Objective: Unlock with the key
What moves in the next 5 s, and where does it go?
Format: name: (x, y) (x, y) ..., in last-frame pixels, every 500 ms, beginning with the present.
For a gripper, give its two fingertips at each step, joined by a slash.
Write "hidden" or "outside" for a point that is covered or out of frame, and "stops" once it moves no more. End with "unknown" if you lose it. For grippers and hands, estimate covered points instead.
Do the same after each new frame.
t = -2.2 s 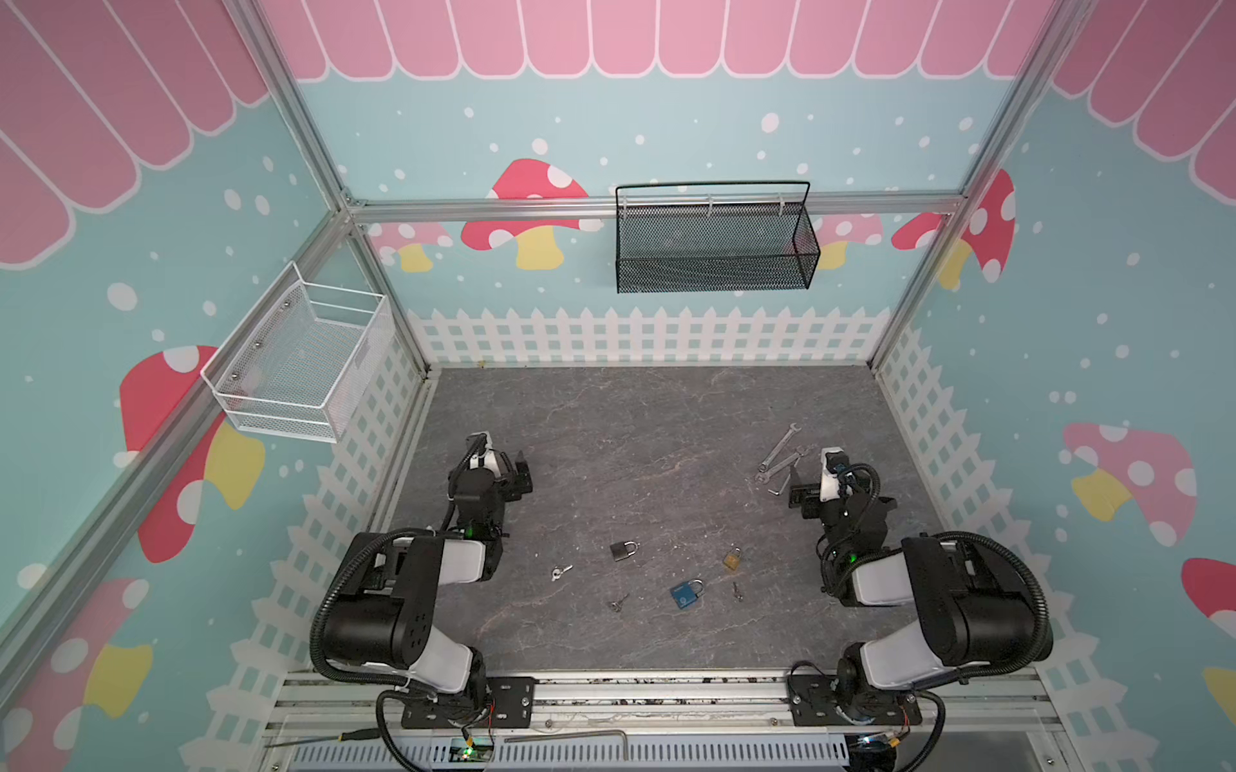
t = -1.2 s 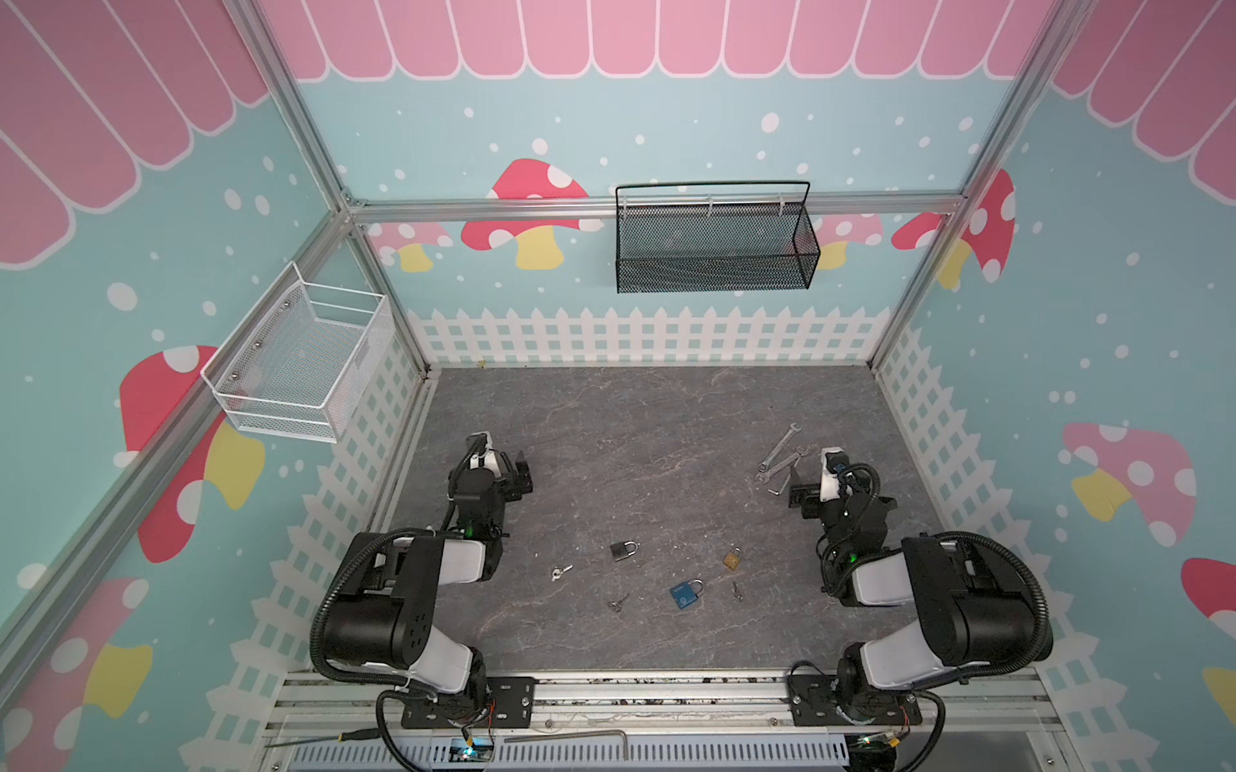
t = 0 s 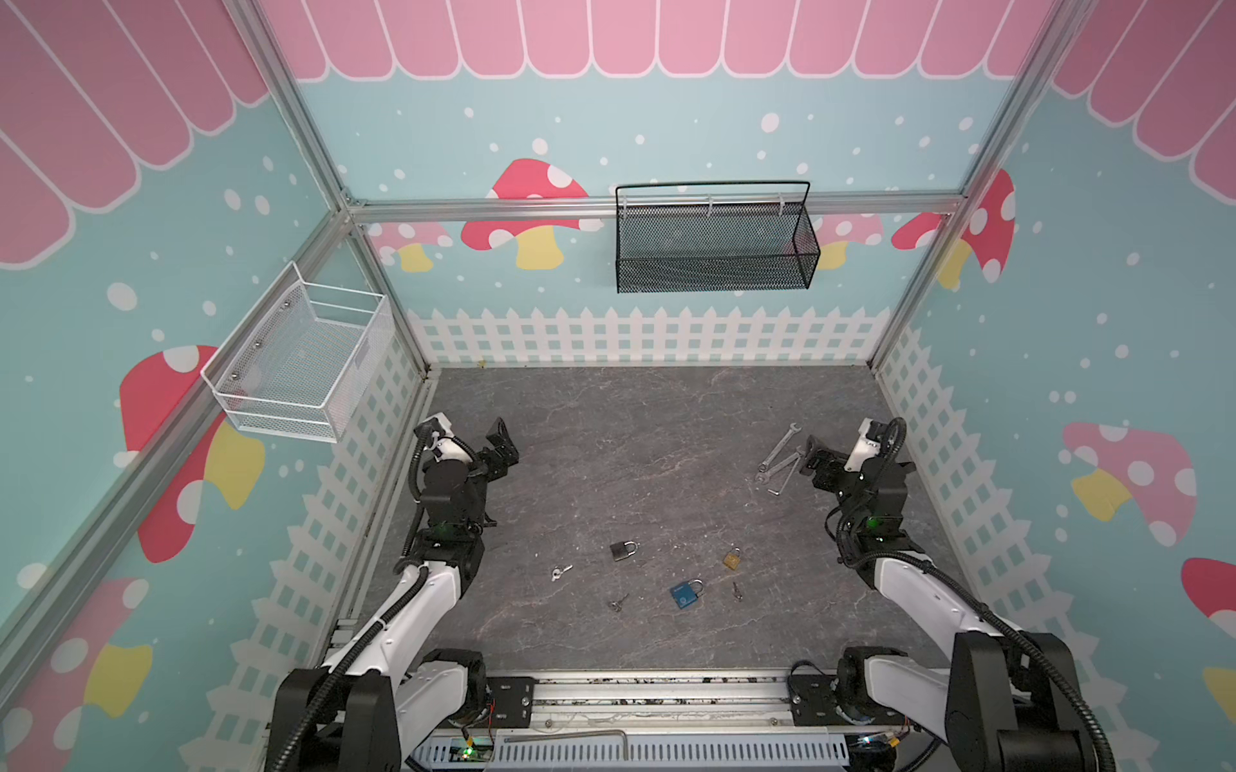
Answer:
robot's left gripper: (455, 440)/(499, 421) (480, 455)/(517, 430) (563, 474)/(604, 463) (609, 506)/(651, 499) (624, 520)/(665, 511) (626, 524)/(668, 513) (626, 523)/(667, 513) (626, 524)/(667, 513) (626, 525)/(665, 509) (652, 496)/(675, 480) (694, 489)/(705, 484)
robot's right gripper: (818, 436)/(859, 453) (797, 441)/(833, 460) (749, 465)/(786, 480) (729, 530)/(766, 540) (737, 581)/(762, 588) (731, 592)/(748, 595) (729, 593)/(739, 596) (733, 593)/(734, 593) (733, 579)/(733, 579) (716, 513)/(716, 513) (708, 499)/(708, 499)

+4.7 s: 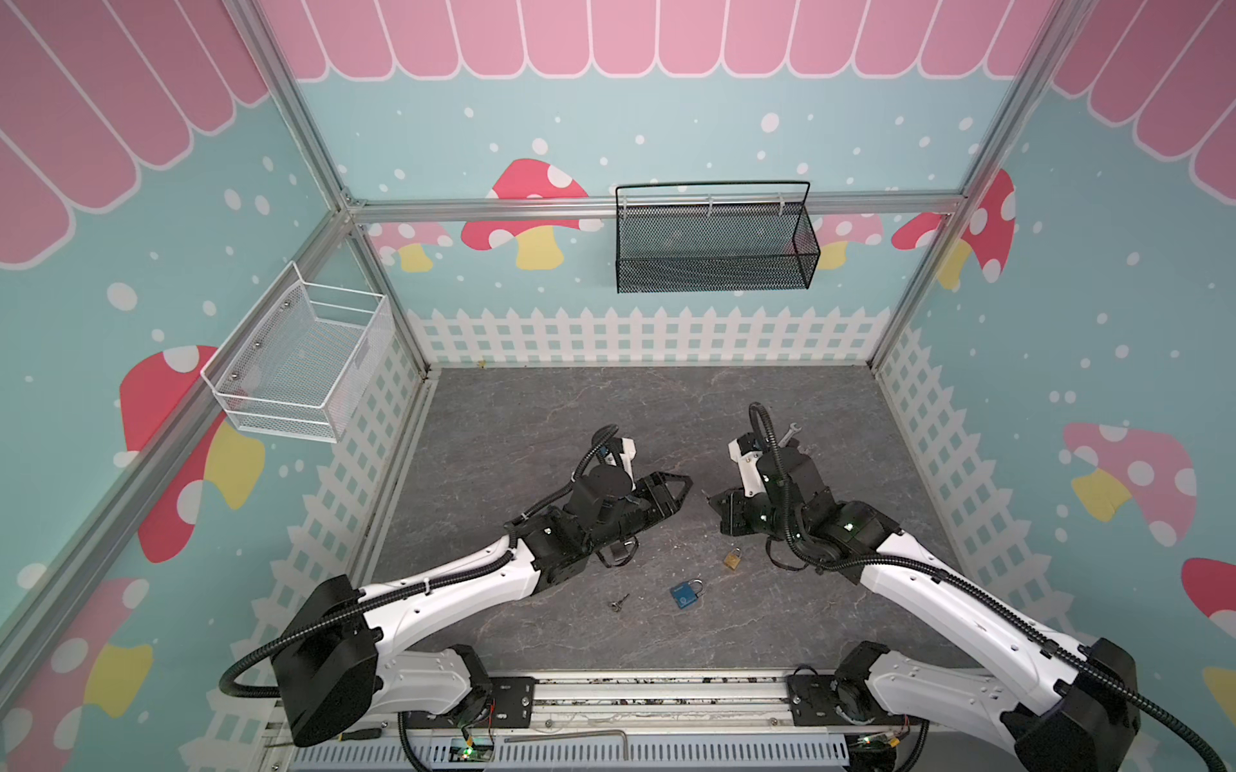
robot's left gripper: (672, 493)/(691, 482) (699, 492)/(708, 489) (709, 484)/(710, 483) (706, 479)/(706, 479) (709, 452)/(709, 452) (720, 451)/(720, 451) stops
robot's right gripper: (710, 501)/(711, 501) (709, 497)/(709, 497) (707, 496)/(707, 496) (705, 494)/(716, 494) (713, 471)/(722, 469) stops

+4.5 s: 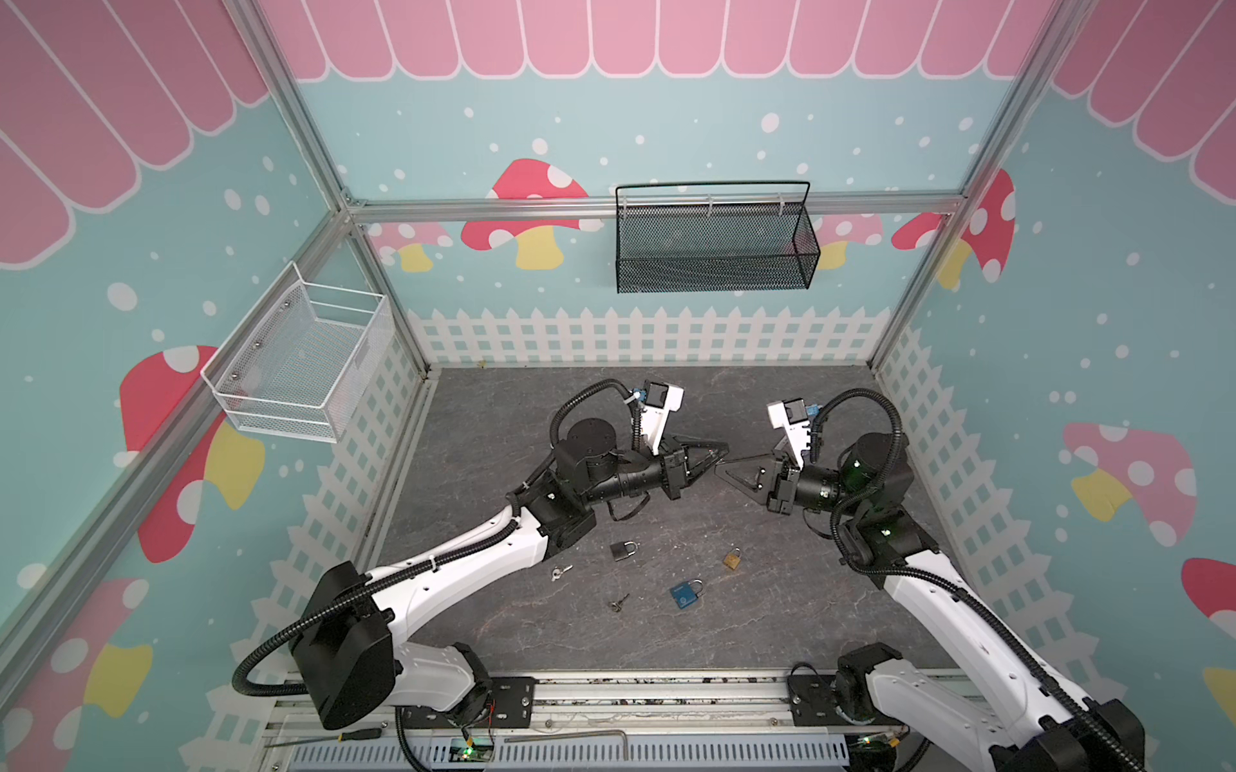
robot's left gripper: (727, 449)/(728, 449) (730, 452)/(730, 452) (725, 450)/(733, 458) (696, 462)/(717, 468) (716, 522)/(744, 533) (721, 555)/(745, 568) (721, 555)/(739, 564) (725, 556)/(739, 563) (730, 556)/(738, 560) (700, 504)/(709, 503) (669, 496)/(677, 491)
robot's right gripper: (716, 471)/(716, 471) (716, 472)/(716, 471) (718, 470)/(718, 470) (737, 495)/(737, 495) (778, 523)/(778, 523) (789, 527)/(790, 527) (789, 527)/(789, 527) (788, 527)/(788, 527) (786, 525)/(786, 525) (777, 510)/(777, 511) (705, 522)/(705, 523)

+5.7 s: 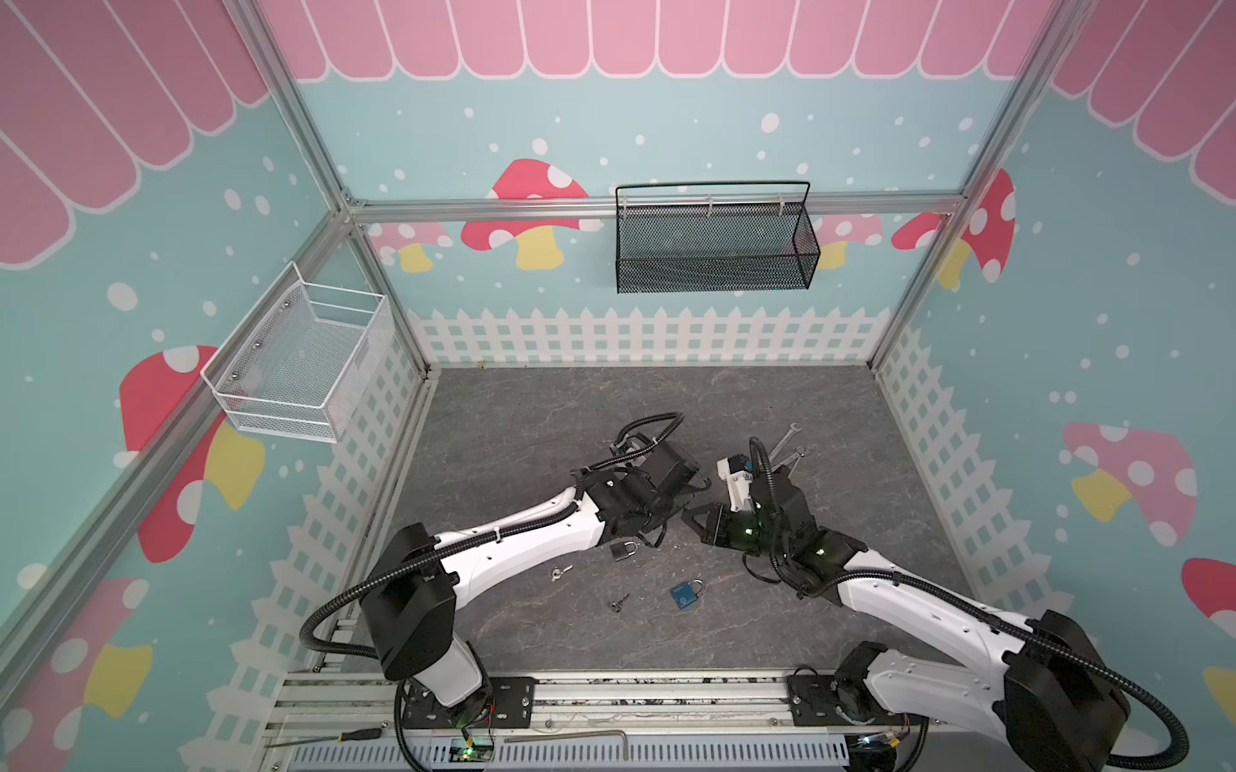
robot's right gripper: (682, 514)/(682, 514) (682, 514)/(682, 514) (680, 511)/(680, 512) (679, 511)/(679, 512) (680, 509)/(680, 509) (679, 507)/(679, 507) (679, 500)/(679, 500) (680, 498)/(680, 498) (673, 499)/(673, 499) (671, 492)/(671, 492) (673, 486)/(679, 489)

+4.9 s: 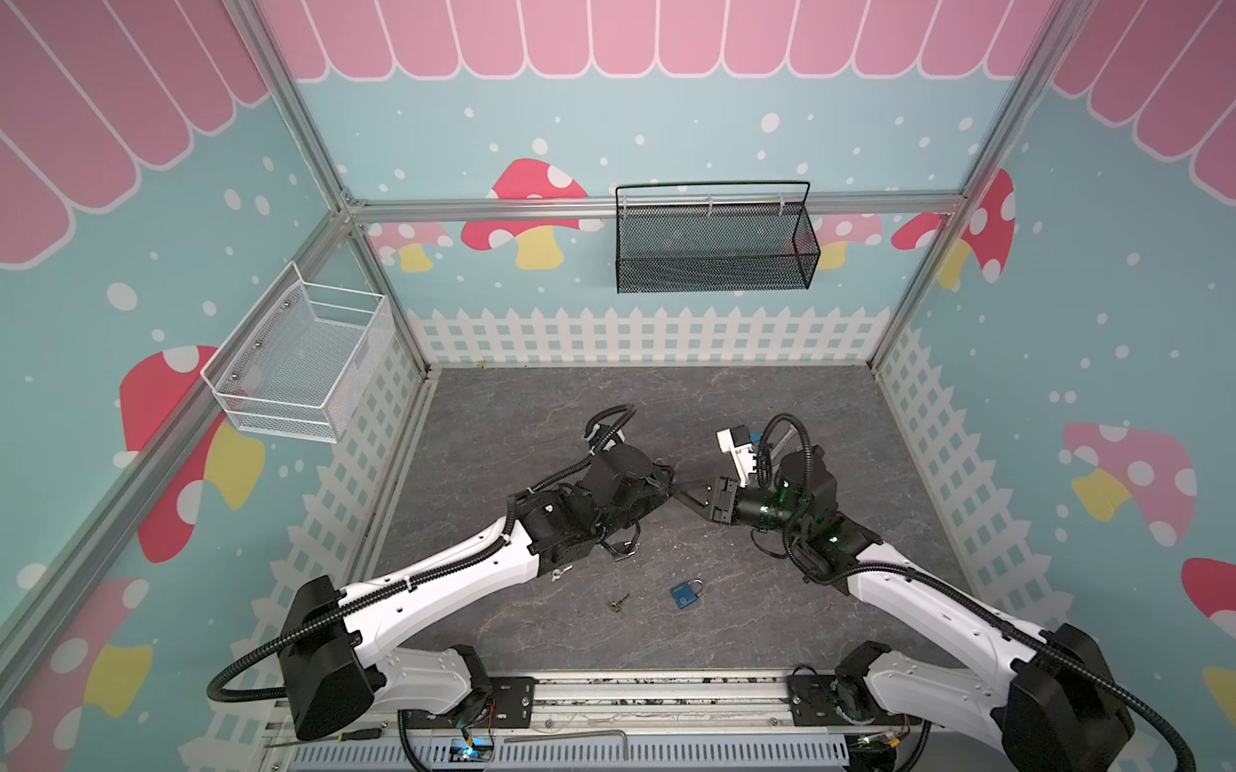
small brass padlock: hidden (653, 461) (650, 477) (656, 477) (659, 480) (661, 485) (662, 488) hidden hidden hidden hidden
robot's left gripper: (663, 476)/(670, 471) (650, 471)/(658, 471) (646, 485)/(654, 489) (653, 482)/(661, 488) (657, 486)/(664, 492) (656, 487)/(664, 493) (632, 487)/(640, 491) (594, 492)/(602, 492) (587, 497)/(595, 497) stops
robot's right gripper: (672, 488)/(677, 491) (686, 464)/(700, 463) (668, 463)/(689, 460) (656, 466)/(678, 461) (661, 465)/(685, 459) (671, 476)/(698, 468) (693, 483)/(722, 478) (680, 521)/(705, 522) (669, 522)/(691, 522) stops

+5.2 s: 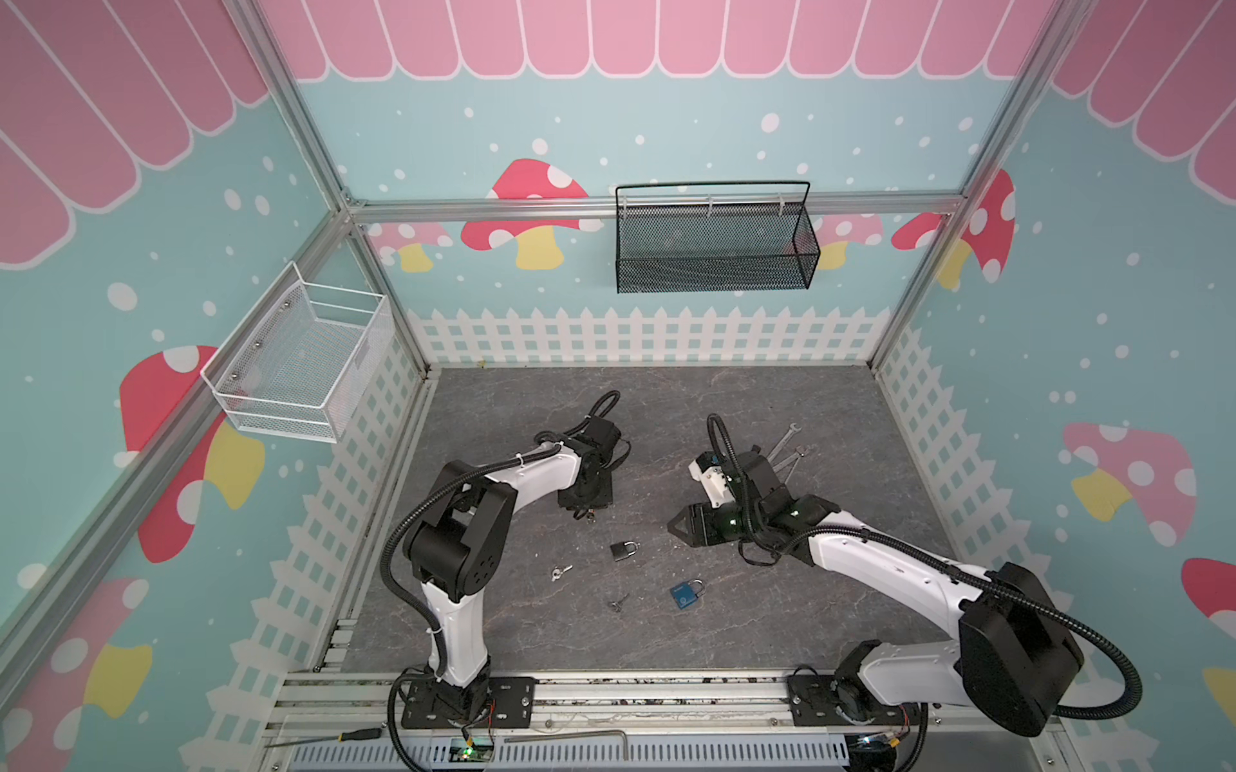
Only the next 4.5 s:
robot's left gripper: (582, 503)/(598, 502) (575, 497)/(597, 493) (550, 493)/(572, 485) (538, 512)/(559, 502) (531, 521)/(551, 511) (522, 526)/(542, 514) (506, 525)/(526, 511) stops
robot's right gripper: (667, 523)/(689, 523) (669, 520)/(691, 521) (648, 530)/(671, 530) (613, 580)/(639, 579) (598, 597)/(624, 599) (582, 596)/(608, 597) (584, 595)/(611, 592) (583, 576)/(601, 573) stops

